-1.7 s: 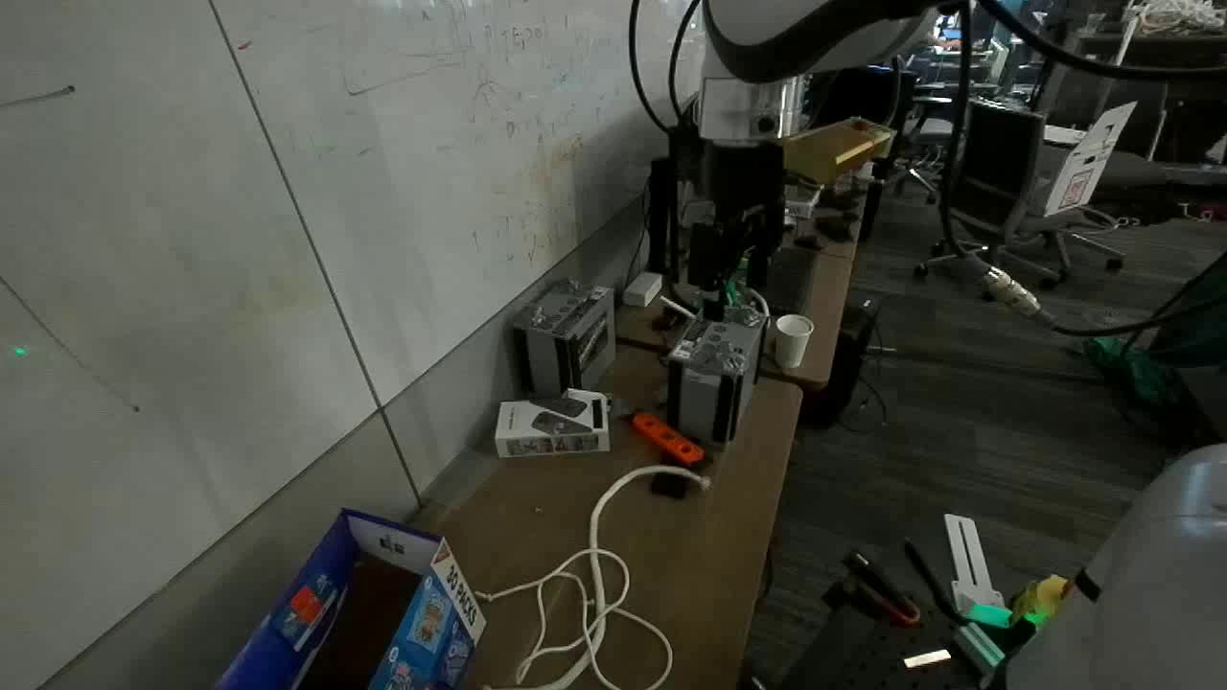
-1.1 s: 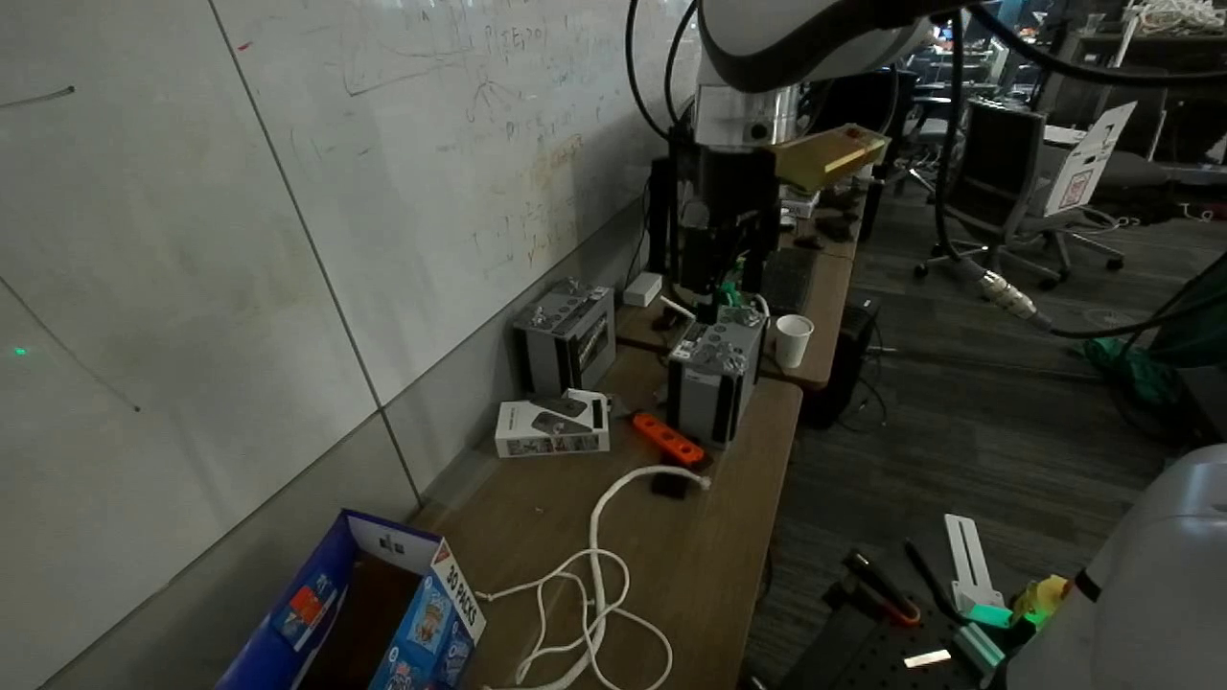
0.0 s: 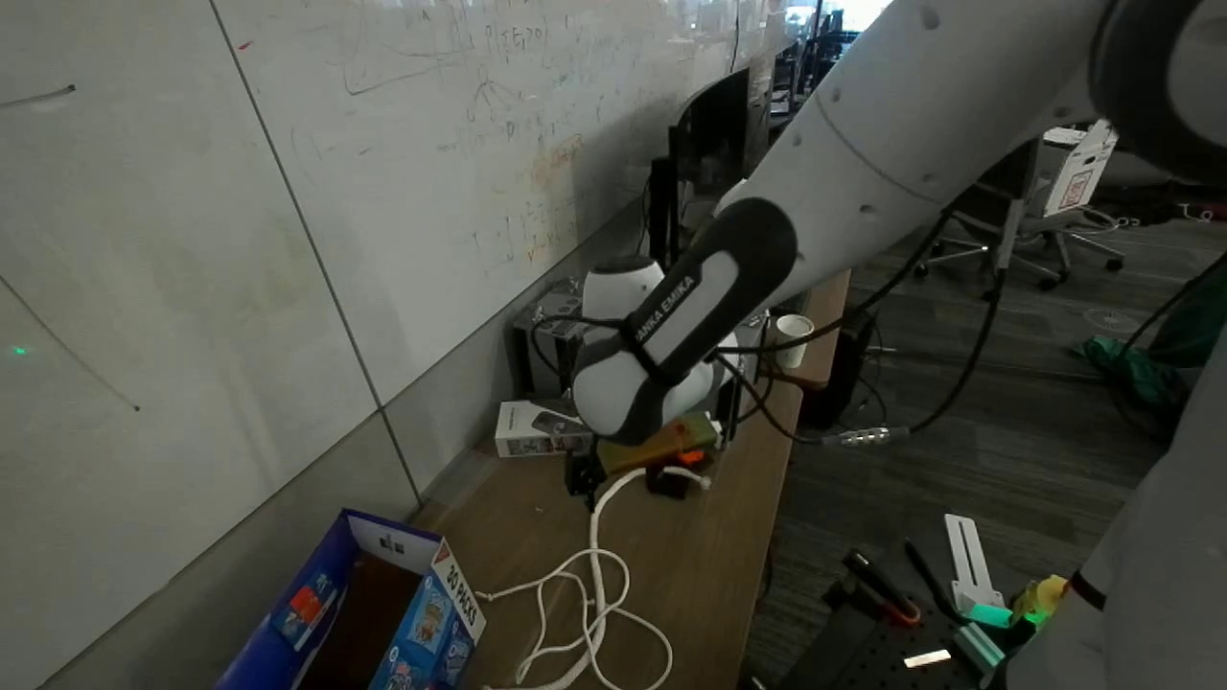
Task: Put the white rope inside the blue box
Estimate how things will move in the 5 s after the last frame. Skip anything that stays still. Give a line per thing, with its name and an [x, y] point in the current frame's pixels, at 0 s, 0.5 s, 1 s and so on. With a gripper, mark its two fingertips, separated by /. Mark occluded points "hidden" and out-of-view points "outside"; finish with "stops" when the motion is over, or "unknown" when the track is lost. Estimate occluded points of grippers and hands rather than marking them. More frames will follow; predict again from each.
gripper: [648, 487]/[593, 506] [640, 562]/[582, 576] [618, 603]/[561, 611] [620, 637]/[562, 646] [618, 631]/[561, 636] [623, 612]/[567, 616] [623, 609]/[568, 612] [621, 609]/[566, 611] [614, 625]/[558, 627] [618, 631]/[562, 633] [607, 633]/[562, 634]

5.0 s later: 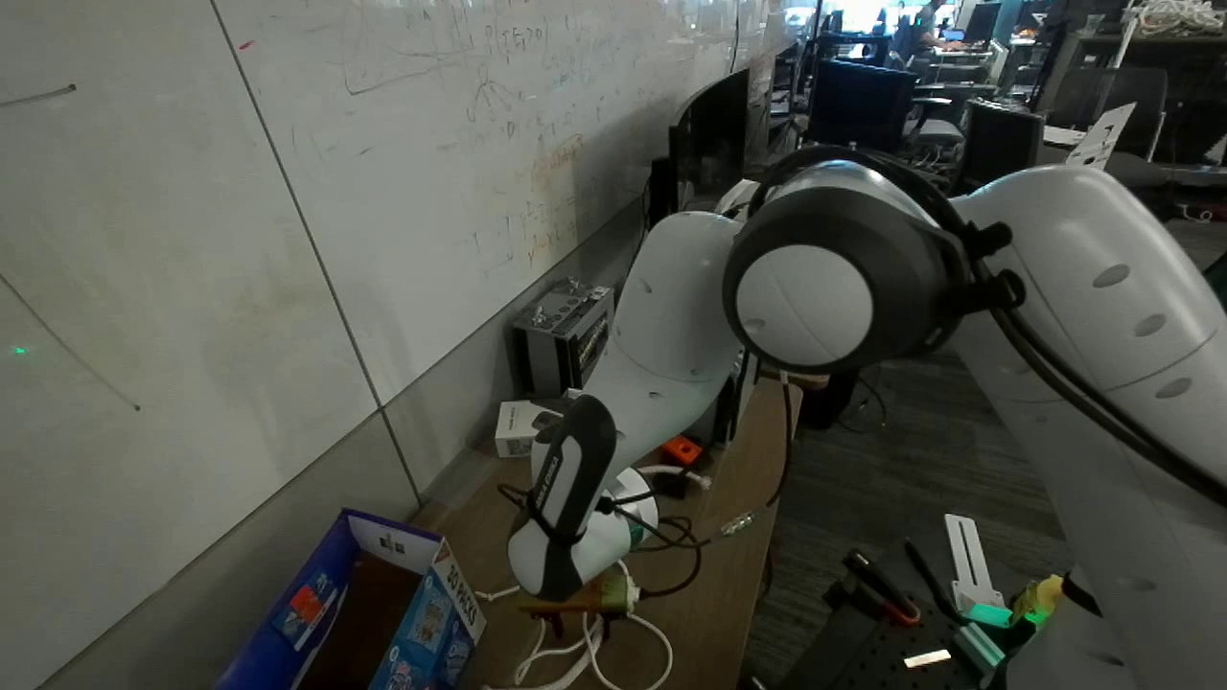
white rope: [591, 598] [580, 563] [569, 528] [534, 499] [450, 467] [370, 431] [303, 434] [255, 441] [205, 433] [224, 473] [244, 512]
gripper: [607, 633]/[562, 634] [587, 629]/[574, 630] [571, 542]/[565, 541] [524, 456]/[516, 456] [440, 396]/[431, 396] [339, 319]/[326, 319] [261, 315]/[246, 314] [205, 348]/[189, 348] [141, 330]/[123, 329] [156, 346]/[139, 345] [187, 418]/[171, 419]

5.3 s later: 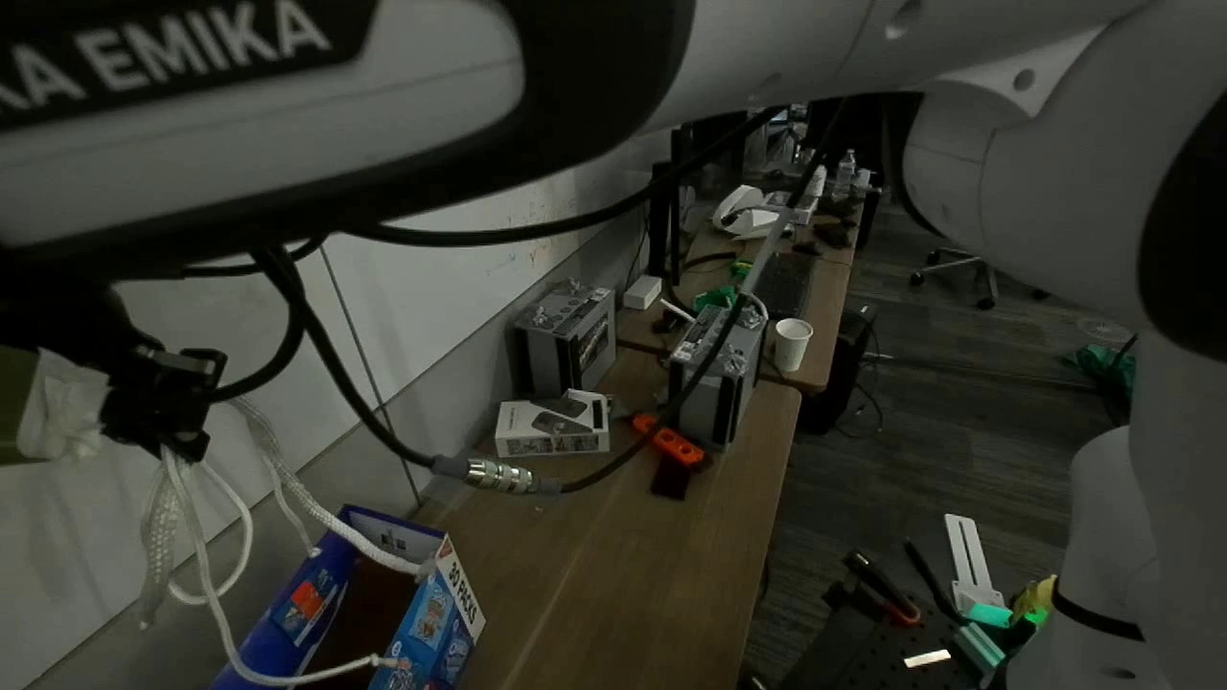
white rope: [259, 537] [280, 569] [299, 585] [341, 598] [387, 612] stops
gripper: [197, 443]/[181, 444] [242, 480]/[228, 483] [281, 485]/[269, 489] [305, 485]/[282, 490] [347, 463]/[270, 483] [460, 381]/[375, 435] [556, 347]/[499, 400] [664, 381]/[613, 427] [767, 420]/[716, 462] [791, 370]/[743, 415] [805, 397]/[747, 432]

